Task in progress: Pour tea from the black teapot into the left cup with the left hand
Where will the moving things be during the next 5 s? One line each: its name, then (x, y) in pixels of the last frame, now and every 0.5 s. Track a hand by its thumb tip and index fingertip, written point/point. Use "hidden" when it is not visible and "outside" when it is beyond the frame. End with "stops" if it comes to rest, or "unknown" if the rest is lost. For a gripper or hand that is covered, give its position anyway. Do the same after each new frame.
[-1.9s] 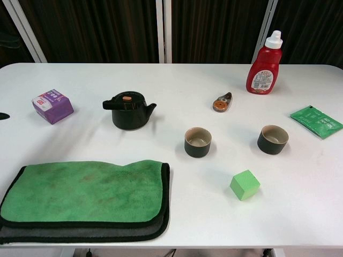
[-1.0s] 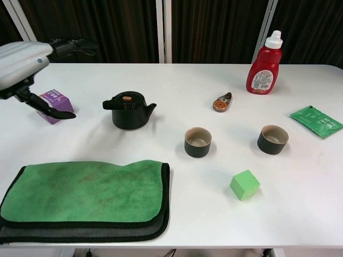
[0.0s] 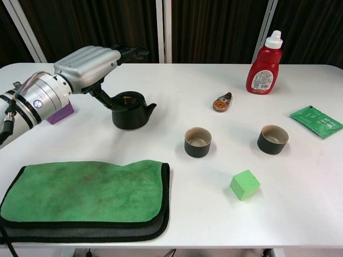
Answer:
left robot hand: (126, 108)/(148, 52) (128, 95)/(150, 42) (130, 86)/(156, 39) (128, 85)/(155, 41) (126, 82)/(153, 42) (137, 73)/(153, 46) (147, 63)/(147, 56) (152, 62)/(138, 73) (155, 68)/(136, 81) (157, 70)/(136, 85) (156, 74)/(132, 91)

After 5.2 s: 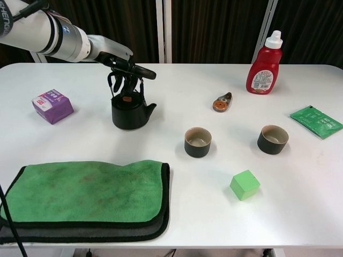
black teapot: (130, 105) (129, 105) (126, 106) (125, 106) (122, 104) (121, 96) (122, 84) (121, 78) (115, 74) (112, 72) (120, 72)
left robot hand: (155, 76)/(129, 93) (153, 78)/(124, 94) (150, 86)/(111, 91) (150, 81)/(108, 86) (147, 82)/(105, 82) (144, 80)/(106, 71) (143, 70)/(110, 60) (145, 56)/(111, 56) (137, 54)/(110, 53) (134, 55)/(108, 53) (143, 54)/(117, 52)

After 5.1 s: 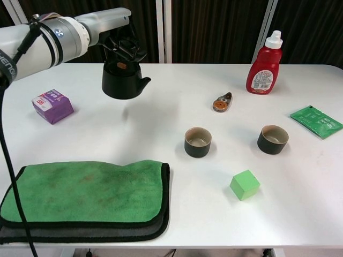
black teapot: (123, 72) (145, 82) (161, 96) (169, 102) (170, 103) (171, 104) (171, 104) (170, 103) (170, 103) stops
left robot hand: (146, 54)/(119, 51) (170, 63)/(142, 60) (190, 78)/(161, 73) (199, 87)/(171, 80) (202, 90)/(174, 83) (205, 92)/(178, 86) (207, 94)/(181, 89) (207, 94)/(181, 89) stops

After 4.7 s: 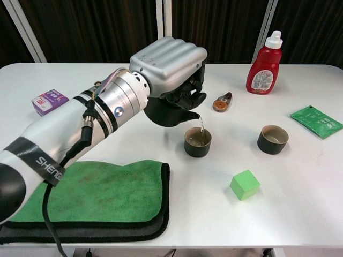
black teapot: (168, 102) (168, 101) (167, 101) (166, 101) (167, 101) (166, 102) (167, 103) (174, 93) (142, 84) (110, 96) (111, 103)
left robot hand: (206, 95)/(180, 90) (205, 96)/(179, 91) (204, 96)/(179, 91) (203, 97)/(178, 92) (203, 97)/(178, 92) (203, 96)/(177, 91) (203, 93)/(176, 88) (204, 71)/(175, 66) (155, 54)/(128, 56) (123, 72)/(98, 74) (126, 83)/(101, 83)

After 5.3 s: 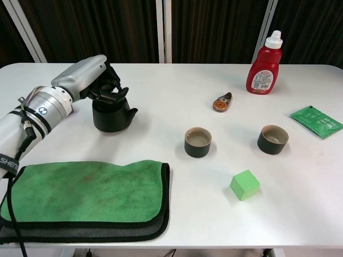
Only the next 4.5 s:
left robot hand: (128, 89)/(103, 89) (126, 95)/(101, 91) (131, 100)/(101, 92) (135, 96)/(102, 91) (137, 93)/(105, 91) (139, 94)/(108, 92) (138, 94)/(110, 92) (138, 92)/(115, 90) (121, 81)/(109, 64) (87, 63)/(84, 14)

